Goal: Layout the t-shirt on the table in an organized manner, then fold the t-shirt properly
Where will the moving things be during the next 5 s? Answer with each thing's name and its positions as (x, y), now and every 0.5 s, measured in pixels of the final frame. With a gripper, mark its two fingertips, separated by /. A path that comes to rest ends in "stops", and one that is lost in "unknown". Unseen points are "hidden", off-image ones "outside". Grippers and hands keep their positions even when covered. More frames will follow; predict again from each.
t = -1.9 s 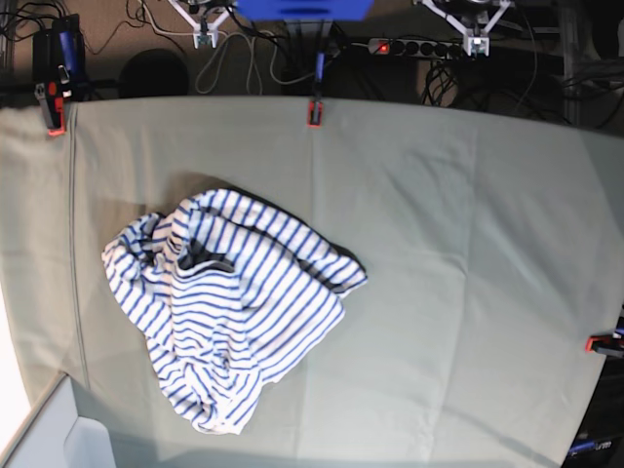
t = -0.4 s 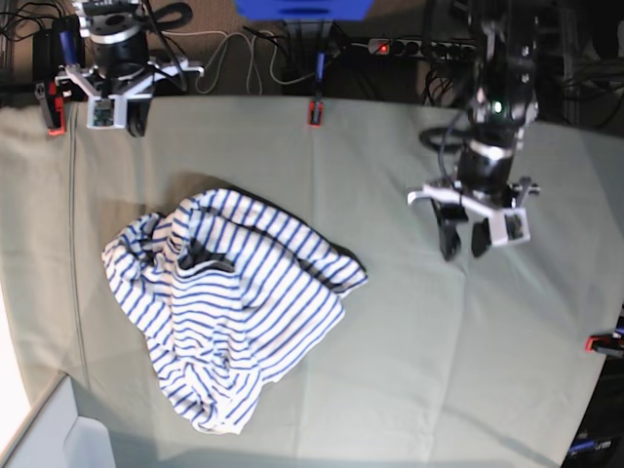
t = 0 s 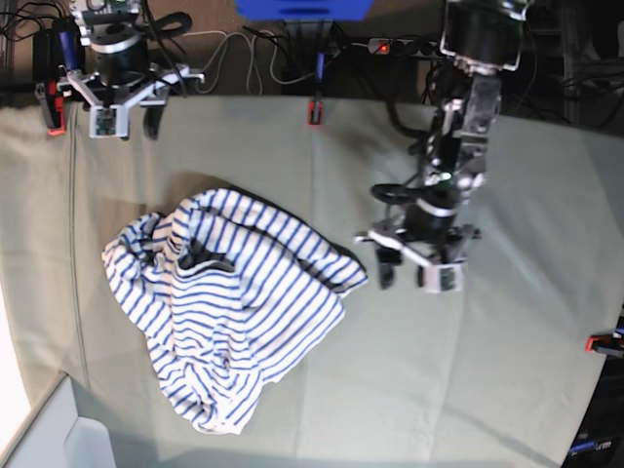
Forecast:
blue and white striped t-shirt: (226, 295) (226, 295) (226, 295) (246, 297) (292, 276) (310, 266) (310, 266) (310, 266) (295, 262) (287, 248) (283, 245)
robot's left gripper: (418, 280)/(386, 281) (378, 274)/(348, 275) (356, 275)/(354, 275) (443, 234)/(441, 234) (519, 207)/(518, 207) (517, 201)/(515, 201) (515, 198)/(514, 199) (518, 197)/(517, 198) (577, 221)/(575, 221) (579, 196)/(578, 197) (575, 191)/(573, 192)
robot's right gripper: (153, 131)/(128, 130) (155, 133)/(130, 133) (155, 134)/(130, 133) (214, 141)/(185, 147) (237, 184)/(202, 191) (277, 218)/(243, 227) (295, 239)/(263, 249) (176, 276)/(173, 276) (15, 262)/(13, 261) (91, 193)/(88, 193) (112, 235)/(80, 236)

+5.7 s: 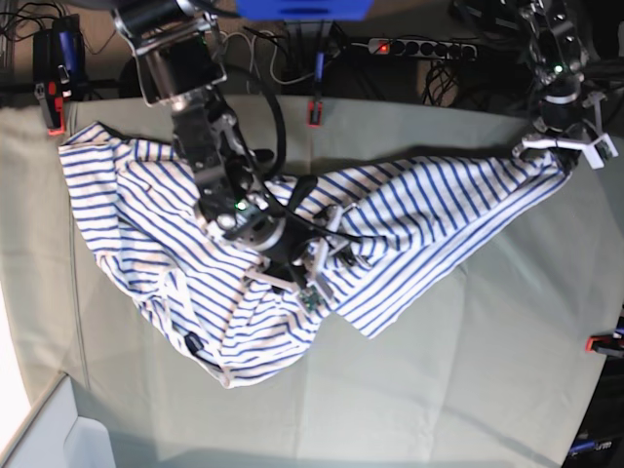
blue and white striped t-shirt: (278, 240) (278, 240) (282, 244) (284, 275) (255, 339) (275, 376) (295, 412) (319, 346) (328, 297) (331, 277) (331, 277)
robot's left gripper: (568, 164)/(567, 165) (567, 162)/(566, 163) (573, 172)/(572, 173) (591, 293)/(590, 294) outside outside (555, 434)/(554, 435) (572, 222)/(571, 223) (561, 157)/(560, 157) (560, 156)/(559, 157) (569, 148)/(548, 162)
robot's right gripper: (344, 261)/(317, 278) (325, 264)/(318, 268) (298, 333)/(296, 334) (148, 427)/(146, 427) outside outside (52, 454)/(50, 454) (160, 202)/(158, 203) (195, 135)/(194, 135) (179, 123)/(159, 125) (236, 161)/(208, 170)

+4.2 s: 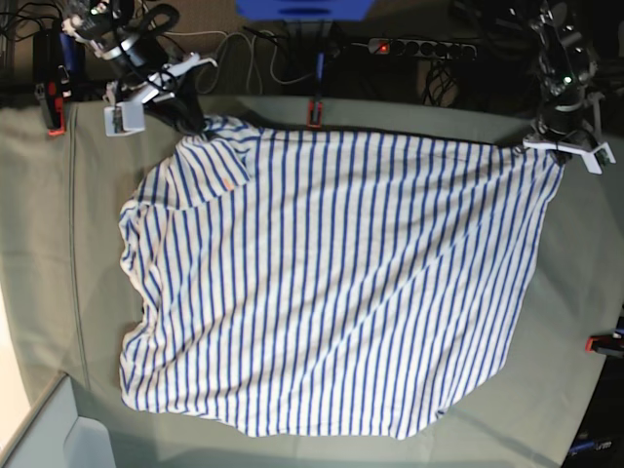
blue and white striped t-shirt: (331, 277) (331, 277) (331, 277) (331, 277) (328, 275) (316, 264) (314, 261) stops
robot's left gripper: (561, 158)/(560, 159) (560, 156)/(558, 157) (565, 146)/(544, 161) (565, 146)/(545, 161) (566, 152)/(546, 167) (568, 153)/(548, 167) (581, 172)/(559, 187) (607, 269)/(568, 299) (539, 311)/(502, 334) (531, 288)/(504, 305) (517, 294)/(516, 295)
robot's right gripper: (198, 126)/(193, 127) (202, 148)/(175, 154) (233, 161)/(204, 169) (248, 162)/(219, 169) (206, 162)/(203, 162) (98, 107)/(95, 107) (127, 76)/(124, 75) (77, 106)/(58, 99) (60, 166)/(40, 158) (97, 316)/(77, 313) (160, 309)/(142, 307)

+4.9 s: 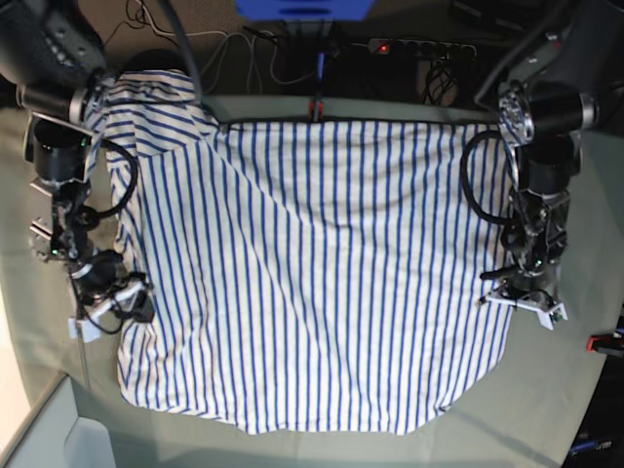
blue and white striped t-shirt: (314, 261) (304, 248) (294, 235) (290, 230) (290, 229) (290, 230) (290, 231) (292, 231) (296, 248) (301, 289) (293, 300)
robot's left gripper: (517, 295)/(515, 296) (528, 297)/(527, 297) (519, 248)/(518, 249) (516, 197)/(514, 197) (550, 277)/(518, 299) (475, 310)/(443, 326) (467, 313)/(463, 315) (489, 333)/(485, 335) (490, 332)/(487, 334) (497, 466)/outside (503, 430)/(448, 448)
robot's right gripper: (150, 316)/(133, 313) (158, 291)/(157, 291) (99, 230)/(98, 230) (91, 208)/(90, 208) (91, 209)/(90, 209) (87, 216)/(85, 216) (83, 270)/(58, 268) (119, 347)/(98, 343) (125, 305)/(122, 305) (84, 463)/(81, 462) (122, 421)/(87, 417)

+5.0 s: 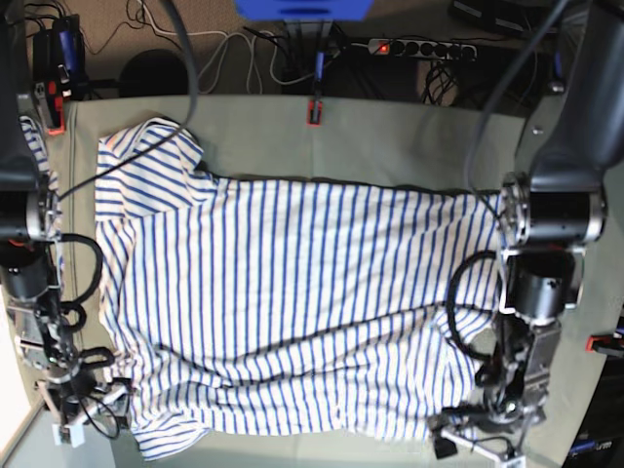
blue and white striped t-shirt: (293, 300) (293, 300) (293, 300) (293, 300) (293, 299) (295, 291) (300, 275) (302, 252) (304, 280) (303, 303) (302, 314)
robot's left gripper: (503, 430)/(448, 448) (558, 326)/(511, 356) (530, 183)/(484, 211) (516, 211)/(464, 227) (487, 218)/(485, 219) (503, 184)/(502, 185) (531, 172)/(529, 173) (543, 145)/(542, 146) (554, 207)/(552, 208) (533, 260)/(532, 261) (530, 284)/(529, 284)
robot's right gripper: (122, 421)/(87, 417) (79, 316)/(52, 310) (85, 233)/(55, 230) (104, 167)/(72, 166) (121, 175)/(92, 172) (106, 140)/(105, 140) (74, 145)/(73, 145) (63, 112)/(62, 112) (71, 178)/(70, 178) (94, 255)/(93, 255) (97, 273)/(96, 273)

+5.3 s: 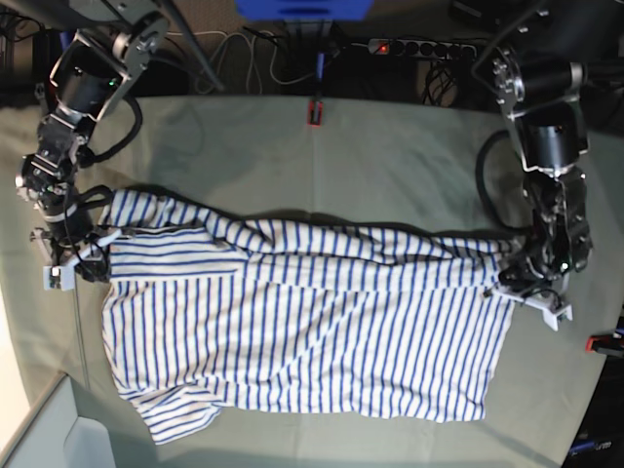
blue and white striped t-shirt: (302, 313) (302, 313) (302, 313) (302, 313) (302, 313) (302, 313) (302, 313) (302, 313) (301, 322) (300, 299) (306, 250)
robot's left gripper: (516, 277)/(507, 282) (553, 230)/(514, 253) (549, 237)/(512, 262) (532, 286)/(494, 311) (548, 242)/(511, 267) (532, 242)/(511, 258) (521, 249)/(519, 250) (522, 245)/(519, 247) (551, 297)/(548, 299) (535, 227)/(533, 228) (548, 159)/(546, 160)
robot's right gripper: (107, 275)/(95, 274) (88, 244)/(64, 241) (98, 209)/(73, 206) (97, 202)/(73, 199) (97, 197)/(73, 194) (95, 199)/(71, 196) (119, 206)/(89, 205) (147, 194)/(124, 195) (85, 264)/(82, 264) (66, 198)/(64, 198) (78, 119)/(75, 119)

